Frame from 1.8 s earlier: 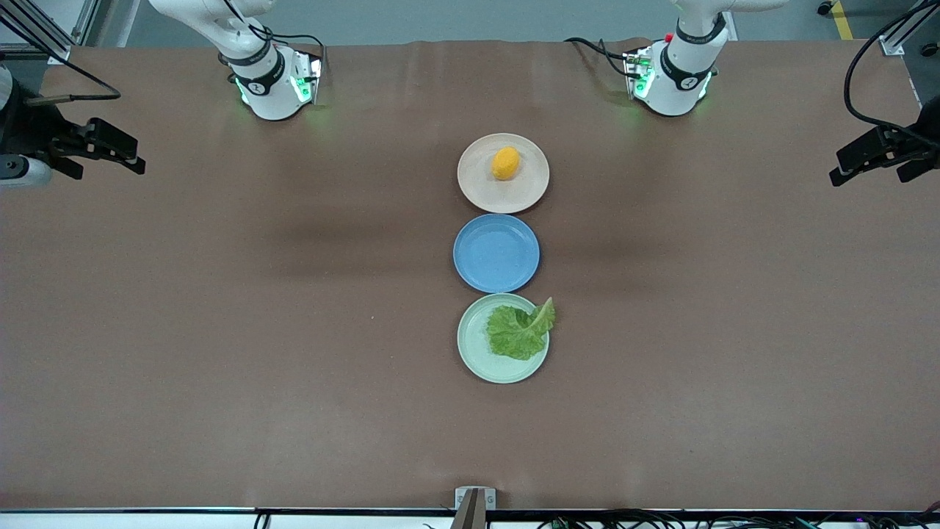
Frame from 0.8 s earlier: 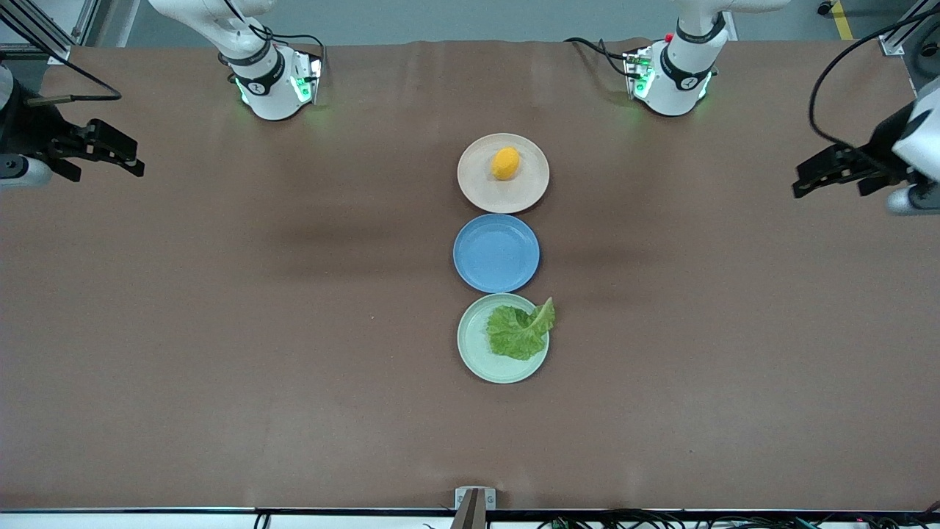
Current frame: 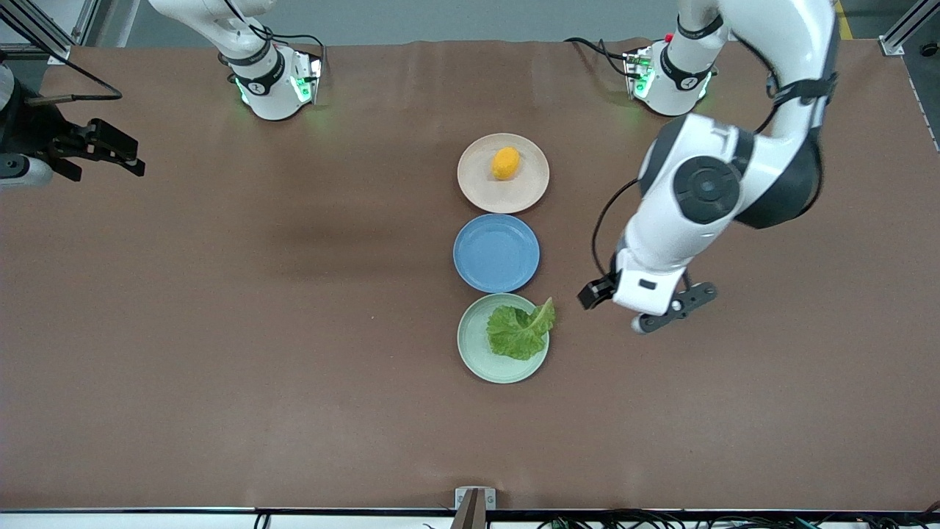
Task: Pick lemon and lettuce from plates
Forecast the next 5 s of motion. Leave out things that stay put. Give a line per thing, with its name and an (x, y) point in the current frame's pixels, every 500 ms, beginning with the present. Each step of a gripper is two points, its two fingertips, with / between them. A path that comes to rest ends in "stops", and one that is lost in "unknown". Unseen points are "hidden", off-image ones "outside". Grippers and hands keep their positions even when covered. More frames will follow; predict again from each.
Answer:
green lettuce leaf: (520, 331) (520, 331) (520, 331) (520, 331) (519, 331) (518, 332) (517, 335) (518, 333) (536, 325) (599, 302) (671, 280)
robot's left gripper: (595, 301)/(638, 279) (532, 348)/(559, 317) (510, 348)/(528, 314) (509, 345)/(525, 312) (507, 341)/(522, 309) (509, 337)/(521, 312) (511, 334)/(521, 315) (514, 328)/(517, 323) (523, 315)/(525, 312) (600, 286)/(602, 283) (680, 260)/(683, 258)
robot's right gripper: (83, 176)/(142, 171) (84, 175)/(142, 170) (75, 173)/(135, 168) (75, 173)/(135, 168) (77, 170)/(136, 165) (81, 181)/(139, 177) (113, 227)/(166, 224) (207, 208)/(258, 213) (343, 188)/(388, 199) (434, 159)/(474, 169) (468, 149)/(503, 162)

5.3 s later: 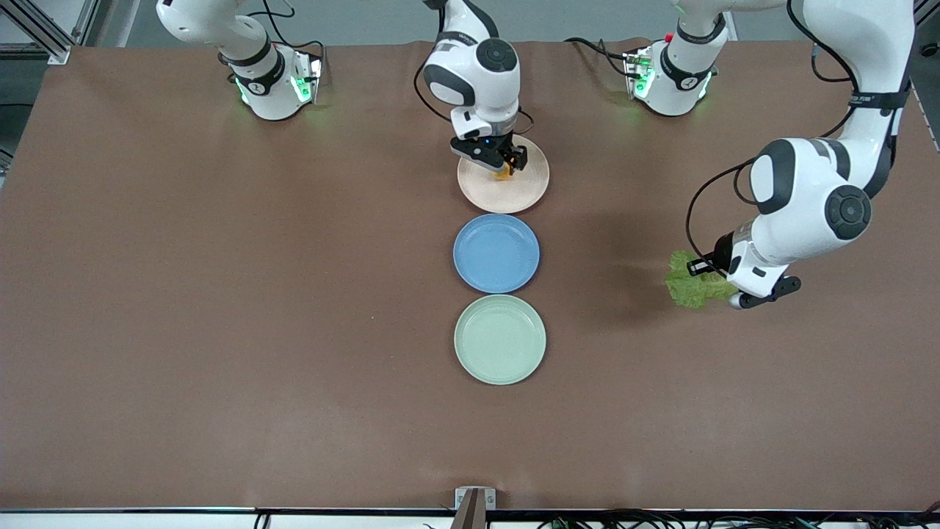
yellow lemon: (505, 163) (505, 163) (505, 165) hidden (384, 241) (298, 259) (264, 262) (251, 265) (261, 266) stops
robot's left gripper: (695, 267)/(699, 265) (691, 270)/(694, 269) (683, 275)/(702, 269) (696, 258)/(733, 248) (770, 227)/(817, 220) (838, 204)/(896, 197) (828, 199)/(889, 194) (825, 206)/(884, 201) (823, 209)/(882, 204) stops
robot's right gripper: (479, 157)/(511, 171) (491, 165)/(518, 178) (495, 169)/(516, 179) (472, 195)/(497, 204) (367, 250)/(394, 258) (280, 265)/(307, 271) (241, 270)/(266, 273) (236, 273)/(261, 273) (248, 275)/(273, 274) (254, 275)/(279, 273) (246, 274)/(283, 272)

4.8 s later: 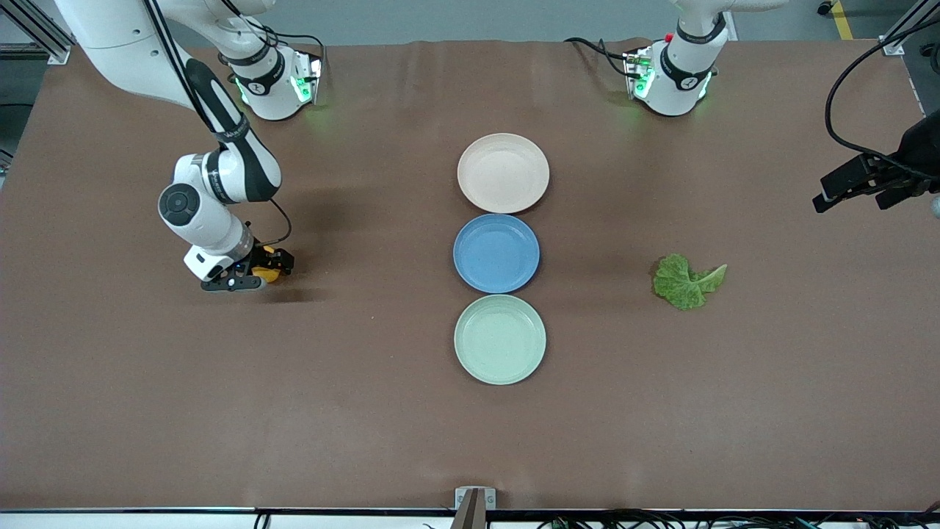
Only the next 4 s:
robot's right gripper: (251, 273)/(286, 271) (220, 277)/(261, 275) (158, 264)/(207, 260) (84, 247)/(140, 245) (95, 241)/(150, 238) (91, 223)/(146, 220) (89, 192)/(146, 188) (83, 171)/(142, 167) (75, 176)/(134, 172)

